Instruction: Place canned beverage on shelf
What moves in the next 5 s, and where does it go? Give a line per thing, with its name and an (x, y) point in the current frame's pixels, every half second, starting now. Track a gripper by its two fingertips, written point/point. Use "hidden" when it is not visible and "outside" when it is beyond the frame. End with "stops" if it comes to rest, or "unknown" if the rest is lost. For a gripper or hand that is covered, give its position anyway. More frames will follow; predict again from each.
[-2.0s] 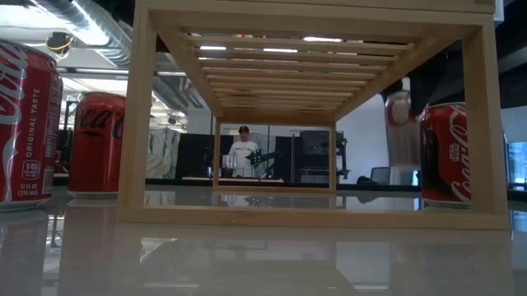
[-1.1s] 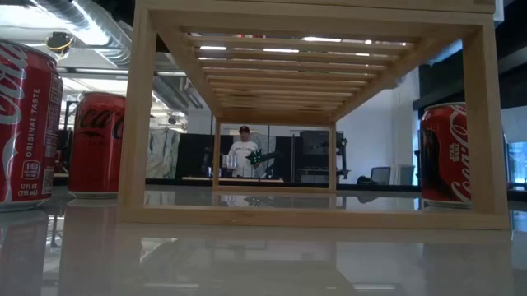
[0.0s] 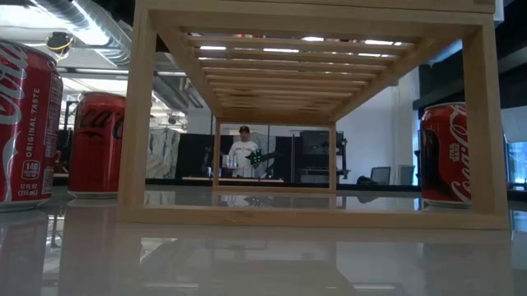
robot's right gripper: (337, 42)/(325, 54) (330, 38)/(318, 52) (326, 39)/(315, 53) (326, 40)/(315, 54) (327, 38)/(314, 55) (328, 38)/(314, 55) (344, 29)/(333, 45) (359, 22)/(350, 44) (350, 27)/(350, 47) (325, 27)/(333, 46) (317, 23)/(327, 44)

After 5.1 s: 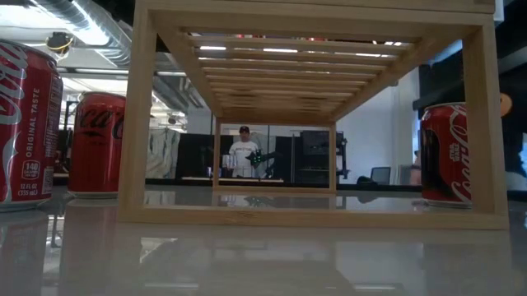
robot's right gripper: (313, 27)/(324, 47) (304, 26)/(316, 47) (302, 31)/(312, 50) (304, 29)/(310, 46) (311, 24)/(315, 42) (313, 22)/(312, 44) (326, 18)/(320, 36) (318, 26)/(313, 42) stops

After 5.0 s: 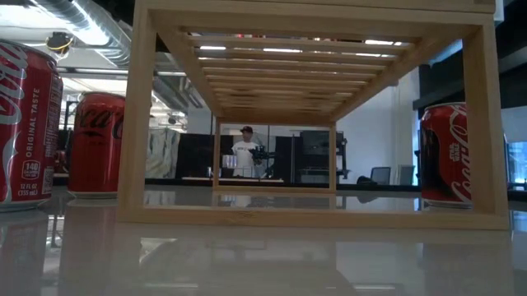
robot's right gripper: (320, 29)/(312, 45) (319, 38)/(314, 51) (319, 38)/(314, 50) (318, 38)/(314, 51) (320, 37)/(313, 48) (320, 40)/(313, 47) (320, 41)/(313, 48) (320, 41)/(313, 49) (320, 41)/(313, 49) (320, 44)/(314, 52) (327, 35)/(322, 46)

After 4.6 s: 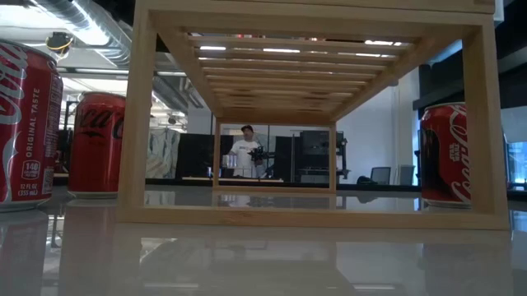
robot's left gripper: (197, 56)/(199, 51) (197, 56)/(199, 51) (209, 23)/(209, 12) outside outside (174, 40)/(165, 7) (141, 54)/(131, 4) (146, 82)/(133, 58) (127, 104)/(108, 90) (124, 123)/(104, 117) (119, 133)/(100, 127)
robot's right gripper: (320, 45)/(314, 52) (335, 36)/(328, 48) (382, 36)/(366, 57) (408, 28)/(383, 57) (414, 31)/(390, 57) (408, 60)/(387, 82) (403, 55)/(384, 79) stops

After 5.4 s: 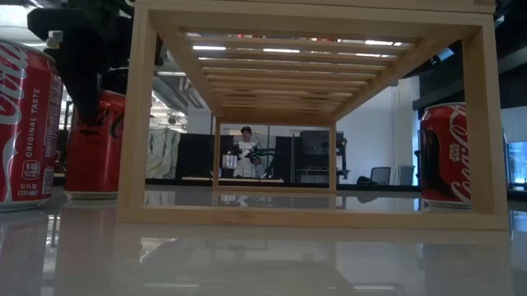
red Coke Zero can with black lettering: (97, 145) (116, 78) (127, 39) hidden (226, 29) (233, 35) (235, 36) (236, 37) (236, 37) (242, 37) (243, 37)
robot's left gripper: (114, 132)/(97, 126) (126, 79)/(113, 61) (144, 20)/outside (192, 5)/outside (221, 28)/outside (221, 35)/(225, 10) (220, 35)/(223, 10) (220, 36)/(224, 9) (220, 36)/(224, 8) (229, 32)/(235, 2) (229, 31)/outside

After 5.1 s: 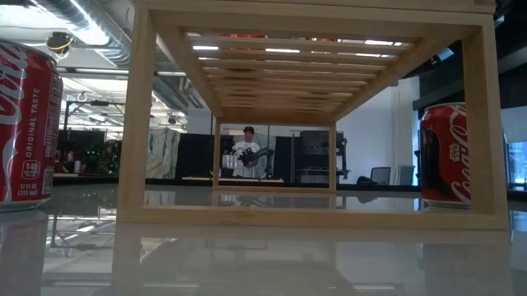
robot's left gripper: (228, 28)/outside outside (178, 9)/outside (190, 49)/(187, 20) (197, 56)/(192, 34) (188, 43)/(178, 19) (185, 43)/(175, 19) stops
robot's right gripper: (403, 55)/(383, 79) (404, 56)/(384, 80) (402, 49)/(385, 78) outside/(395, 47) outside/(421, 12) outside/(525, 47) outside outside outside outside outside

